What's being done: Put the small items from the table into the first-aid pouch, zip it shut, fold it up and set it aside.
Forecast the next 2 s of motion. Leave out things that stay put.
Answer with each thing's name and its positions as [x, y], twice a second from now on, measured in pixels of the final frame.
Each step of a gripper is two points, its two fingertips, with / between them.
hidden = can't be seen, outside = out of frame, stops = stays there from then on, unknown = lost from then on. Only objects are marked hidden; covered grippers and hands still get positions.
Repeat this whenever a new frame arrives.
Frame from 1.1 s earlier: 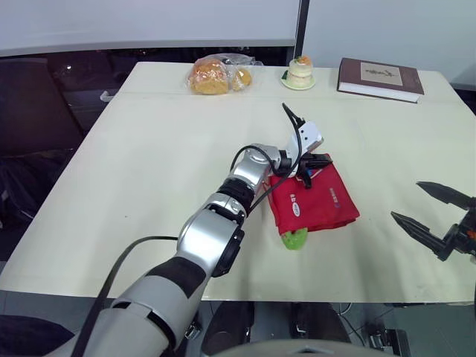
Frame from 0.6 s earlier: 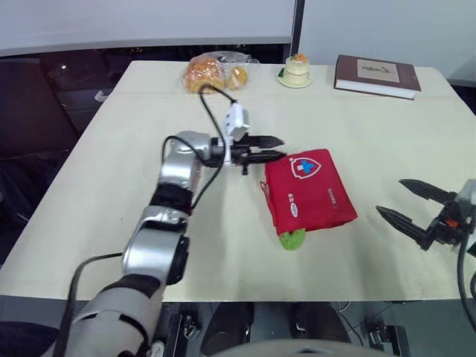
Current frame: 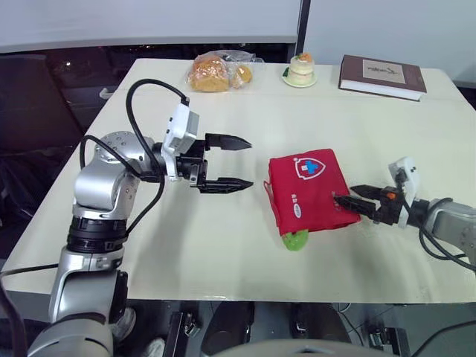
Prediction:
red first-aid pouch: [311, 193] [318, 168] [401, 123] [412, 127] [410, 131]
small green item: [294, 237] [294, 202] [360, 122] [367, 117] [364, 120]
left gripper: [252, 146]/[254, 183] [257, 128]/[262, 166] [261, 107]/[271, 142] [261, 109]/[273, 143] [240, 157]/[256, 184]
right gripper: [333, 198]/[350, 187] [333, 187]/[339, 184] [400, 131]/[404, 130] [389, 132]/[392, 133] [371, 182]/[390, 173]

